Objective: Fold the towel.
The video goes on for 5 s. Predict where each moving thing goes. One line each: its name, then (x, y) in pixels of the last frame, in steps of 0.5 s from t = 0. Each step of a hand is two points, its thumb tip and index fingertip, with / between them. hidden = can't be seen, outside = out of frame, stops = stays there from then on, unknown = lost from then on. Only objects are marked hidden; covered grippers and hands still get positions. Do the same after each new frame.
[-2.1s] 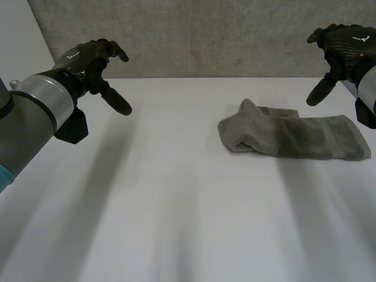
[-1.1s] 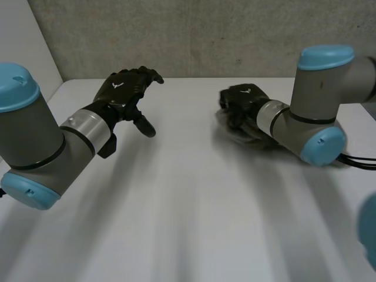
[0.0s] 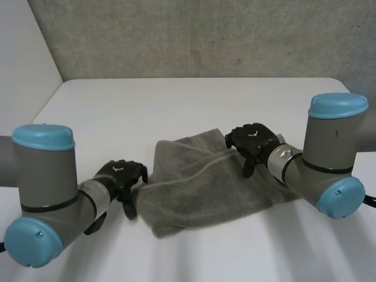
grey towel: (213, 183) (213, 183) (215, 183) (226, 105) (190, 109) (198, 151) (197, 156) (197, 157) (198, 156) (200, 155) (197, 160)
left robot hand: (132, 217)/(145, 180) (130, 202)/(139, 186) (151, 199)/(162, 182) (154, 86)/(163, 72) (148, 130)/(164, 107) (144, 163)/(160, 139) (150, 162)/(171, 139) (138, 165)/(162, 144) (125, 161)/(146, 142) (113, 152)/(130, 135) (99, 159)/(111, 143)
right robot hand: (246, 176)/(229, 147) (241, 177)/(224, 160) (253, 186)/(238, 172) (266, 62)/(253, 41) (260, 123)/(240, 100) (267, 173)/(246, 150) (265, 183)/(245, 162) (264, 188)/(244, 167) (268, 187)/(248, 166) (274, 184)/(254, 162) (278, 197)/(256, 179)

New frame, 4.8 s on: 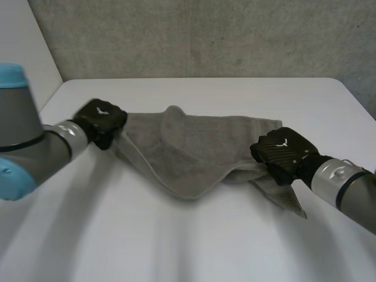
grey towel: (201, 154) (193, 166) (193, 166) (197, 161) (198, 160) (194, 167) (193, 169) (194, 169) (194, 164) (193, 158) (189, 156)
left robot hand: (106, 147)/(120, 132) (92, 171)/(102, 154) (89, 171)/(98, 154) (71, 154)/(77, 138) (65, 141)/(69, 129) (93, 150)/(97, 134) (104, 166)/(110, 140) (104, 168)/(110, 150) (96, 156)/(103, 141) (89, 146)/(97, 133) (85, 142)/(90, 121)
right robot hand: (278, 182)/(257, 160) (277, 212)/(256, 197) (278, 214)/(263, 198) (312, 173)/(300, 161) (324, 136)/(313, 127) (285, 131)/(273, 118) (282, 143)/(270, 131) (282, 147)/(270, 136) (283, 134)/(272, 122) (282, 123)/(272, 110) (282, 122)/(271, 97)

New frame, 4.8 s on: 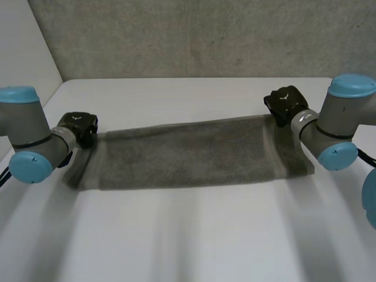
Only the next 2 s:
grey towel: (191, 155) (187, 159) (187, 159) (203, 159) (242, 158)
left robot hand: (89, 146)/(95, 134) (78, 135)/(81, 99) (100, 149)/(105, 106) (108, 155)/(113, 109) (108, 155)/(112, 109)
right robot hand: (280, 125)/(272, 112) (285, 115)/(269, 70) (292, 160)/(274, 125) (320, 165)/(306, 144) (301, 124)/(286, 100)

